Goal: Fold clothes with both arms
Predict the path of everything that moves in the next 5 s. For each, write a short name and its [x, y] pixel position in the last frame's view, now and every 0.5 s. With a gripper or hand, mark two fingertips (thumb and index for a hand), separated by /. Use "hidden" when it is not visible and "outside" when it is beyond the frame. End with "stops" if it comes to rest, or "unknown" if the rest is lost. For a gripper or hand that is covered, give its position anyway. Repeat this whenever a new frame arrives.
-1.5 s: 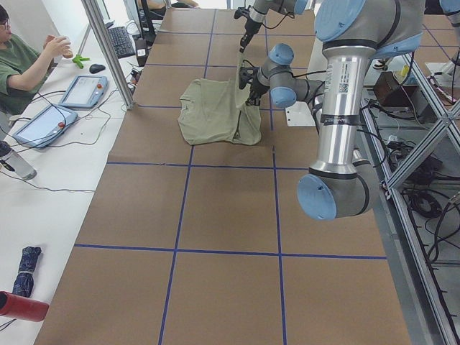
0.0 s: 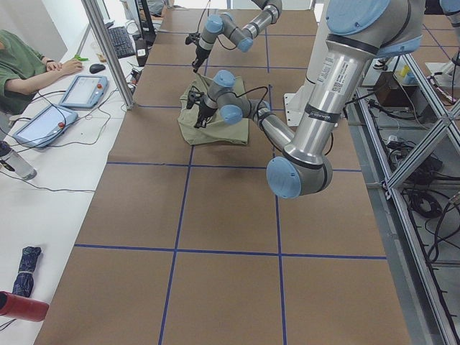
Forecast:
robot's left gripper: [197, 127]/[197, 127] [191, 132]/[191, 132] [189, 136]/[189, 135] [190, 134]/[192, 126] [209, 136]/[211, 121] [230, 142]/[229, 129] [239, 143]/[238, 132] [240, 144]/[239, 134] [243, 141]/[243, 138] [246, 140]/[246, 140] [231, 149]/[231, 149]
robot's right gripper: [195, 72]/[195, 72] [189, 71]/[189, 71] [190, 74]/[190, 74] [188, 76]/[192, 72] [193, 70]/[198, 64] stops

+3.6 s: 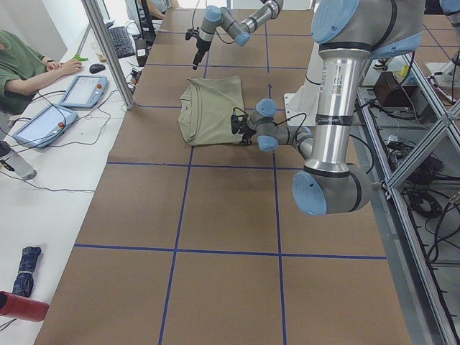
olive green shirt: [212, 112] [213, 114] [214, 116] [212, 120] [201, 128] [192, 133] [183, 138] stops
robot's left gripper: [241, 144]/[240, 134] [243, 141]/[243, 138] [247, 141]/[247, 141] [224, 152]/[224, 152] [167, 161]/[167, 160] [133, 163]/[133, 163] [142, 163]/[150, 154] [154, 161]/[165, 147] stops
robot's right gripper: [194, 70]/[199, 63] [194, 70]/[199, 63] [194, 70]/[199, 63] [195, 70]/[199, 64] [197, 72]/[201, 66] [198, 73]/[203, 67] [196, 81]/[202, 75] [186, 101]/[193, 96] [187, 111]/[194, 105] stops

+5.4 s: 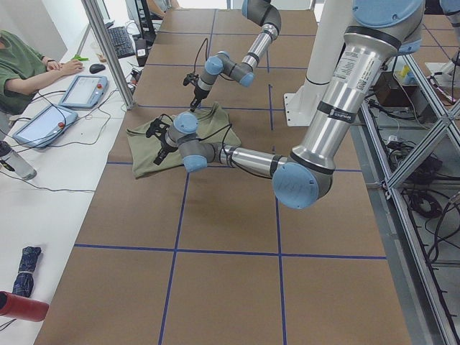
olive green shirt: [180, 139] [192, 131] [203, 122] [214, 113] [215, 112] stops
hand on the left: [55, 63]/[62, 66] [55, 63]/[62, 66] [55, 63]/[62, 66] [55, 63]/[62, 66] [42, 52]/[45, 52] [28, 41]/[28, 37] [14, 29]/[10, 23] stops
robot's right gripper: [191, 111]/[193, 110] [194, 108]/[195, 108] [215, 99]/[215, 99] [235, 89]/[236, 89] [239, 87]/[239, 86] [240, 90]/[241, 82] [251, 97]/[249, 88] [252, 98]/[250, 91] [252, 98]/[251, 93] [252, 96]/[252, 95] [249, 91]/[249, 91]

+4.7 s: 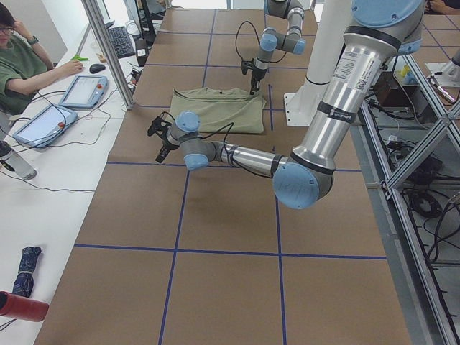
robot's left gripper: [158, 159]/[168, 144] [159, 159]/[168, 144] [159, 159]/[168, 144] [160, 156]/[169, 141] [165, 152]/[173, 137] [166, 152]/[174, 136] [166, 152]/[174, 137] [167, 152]/[175, 136] [177, 143]/[183, 127] [220, 128]/[222, 110] [246, 126]/[244, 108]
robot's right gripper: [251, 95]/[251, 94] [250, 88]/[250, 88] [254, 89]/[254, 87] [249, 87]/[251, 80] [223, 88]/[225, 80] [206, 94]/[209, 85] [204, 95]/[206, 84] [200, 86]/[201, 75] [204, 80]/[206, 72] [222, 73]/[225, 70] [236, 72]/[242, 72]

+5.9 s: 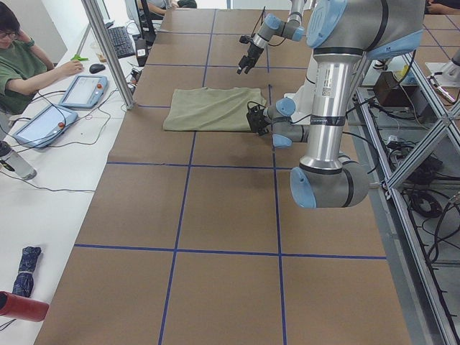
hand on the left: [17, 35]/[13, 29] [17, 33]/[13, 27] [16, 32]/[12, 25] [15, 31]/[12, 24] [14, 29]/[11, 23] [14, 29]/[11, 22] [14, 28]/[11, 21] [15, 28]/[13, 21] [18, 29]/[18, 22] [21, 30]/[22, 24] [23, 30]/[24, 24]
robot's left gripper: [254, 131]/[250, 117] [258, 131]/[253, 117] [260, 131]/[256, 117] [257, 125]/[256, 121] [257, 122]/[257, 121] [257, 120]/[257, 120] stops
robot's right gripper: [238, 74]/[244, 74] [238, 74]/[245, 74] [239, 75]/[246, 75] [240, 75]/[246, 75] [247, 83]/[255, 82] [254, 92]/[261, 88] [254, 94]/[260, 91] [253, 98]/[259, 94] [253, 99]/[259, 95] [254, 99]/[256, 98] [255, 98]/[256, 97]

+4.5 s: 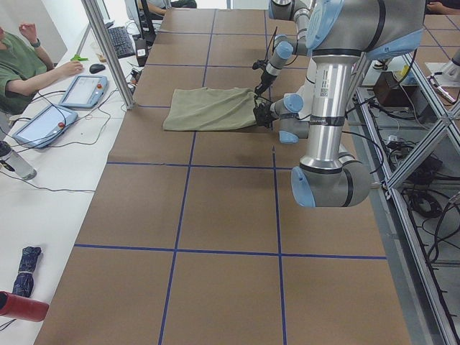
olive green shirt: [213, 110] [221, 109] [228, 109] [236, 109] [232, 111] [227, 114] [223, 117] [220, 118] stops
hand on the left: [21, 30]/[22, 24] [23, 30]/[24, 24] [26, 31]/[26, 24] [28, 31]/[27, 24] [28, 36]/[28, 30] [28, 41]/[28, 35] [31, 48]/[32, 42] [34, 59]/[36, 54] [36, 71]/[38, 70] [37, 82]/[39, 86] [37, 83]/[39, 88]
robot's left gripper: [257, 119]/[257, 119] [258, 116]/[258, 115] [270, 91]/[269, 90] [272, 87]/[272, 86] [246, 99]/[246, 99] [223, 111]/[223, 111] [206, 118]/[206, 117] [203, 120]/[203, 120] [200, 122]/[201, 112] stops
robot's right gripper: [255, 99]/[256, 98] [255, 97]/[256, 97] [262, 76]/[263, 76] [263, 70]/[264, 70] [238, 81]/[239, 81] [216, 92]/[217, 92] [209, 97]/[210, 97] [208, 96]/[208, 96] [203, 96]/[210, 92] [215, 105]/[222, 98] [216, 108]/[222, 100]

